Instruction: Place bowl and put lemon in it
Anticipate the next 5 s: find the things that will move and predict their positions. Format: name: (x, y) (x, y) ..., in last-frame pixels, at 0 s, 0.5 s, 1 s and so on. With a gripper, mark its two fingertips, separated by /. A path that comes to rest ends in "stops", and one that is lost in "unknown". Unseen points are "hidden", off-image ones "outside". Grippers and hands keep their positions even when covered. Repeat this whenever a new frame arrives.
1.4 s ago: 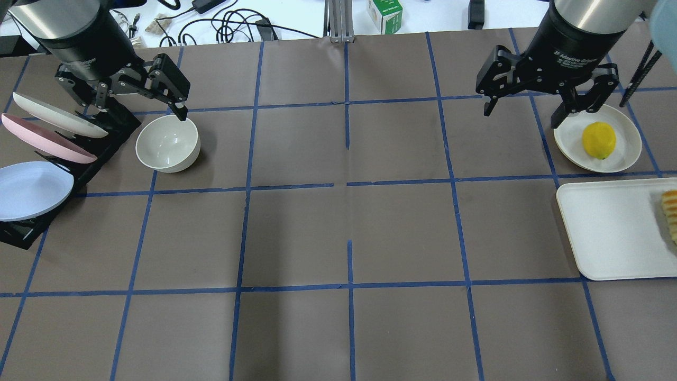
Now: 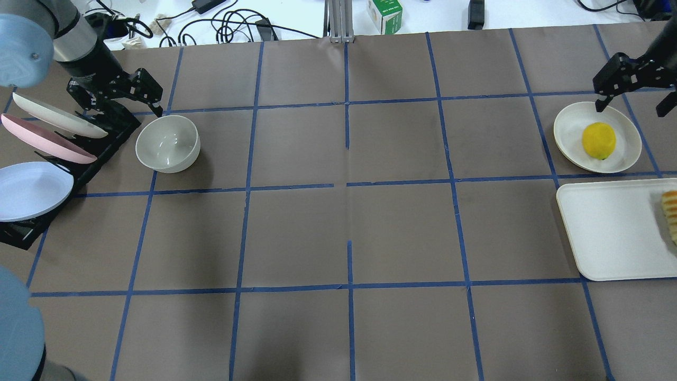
white bowl: (168, 144) (168, 144) (168, 144) (168, 144) (171, 145) (190, 138) (272, 138) (326, 152) (333, 160) stops
yellow lemon: (599, 140) (599, 140) (599, 140) (599, 140) (610, 133) (611, 118) (568, 104) (495, 107) (429, 120) (399, 130) (375, 138)
robot's left gripper: (119, 118)/(160, 113) (122, 133)/(157, 130) (129, 147)/(162, 146) (139, 152)/(164, 152) (151, 152)/(152, 152) (161, 142)/(161, 142) (251, 145)/(251, 145) (299, 162)/(299, 162) (306, 170)/(306, 170) (313, 167)/(313, 167) (262, 137)/(289, 130)
robot's right gripper: (598, 109)/(654, 114) (610, 119)/(655, 117) (595, 131)/(635, 128) (584, 142)/(621, 140) (593, 140)/(618, 139) (595, 120)/(623, 120) (551, 105)/(583, 106) (476, 107)/(506, 111) (411, 120)/(440, 124) (374, 132)/(402, 135) (363, 136)/(389, 140)

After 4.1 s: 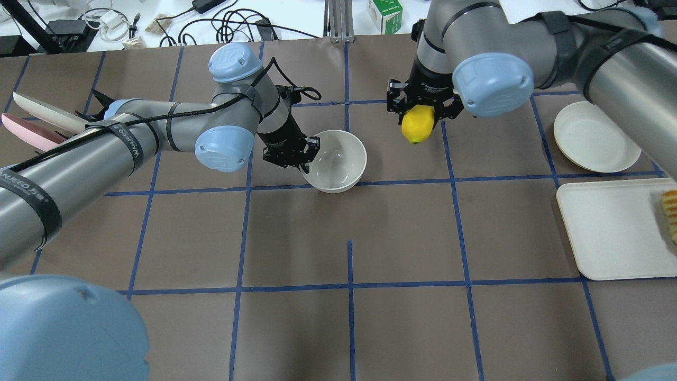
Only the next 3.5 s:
yellow lemon: (418, 123) (395, 131) (371, 139) (348, 151) (345, 158) (343, 166) stops
robot's left gripper: (306, 170)/(306, 170) (313, 164)/(313, 164) (245, 131)/(278, 123) (178, 111)/(224, 108) (159, 108)/(210, 109) (153, 106)/(205, 105) (149, 106)/(200, 105) (148, 105)/(199, 104)
robot's right gripper: (401, 123)/(430, 127) (370, 133)/(398, 136) (359, 137)/(385, 141) (336, 149)/(361, 151) (333, 157)/(358, 159) (331, 144)/(370, 147) (392, 122)/(438, 127) (464, 125)/(519, 132)

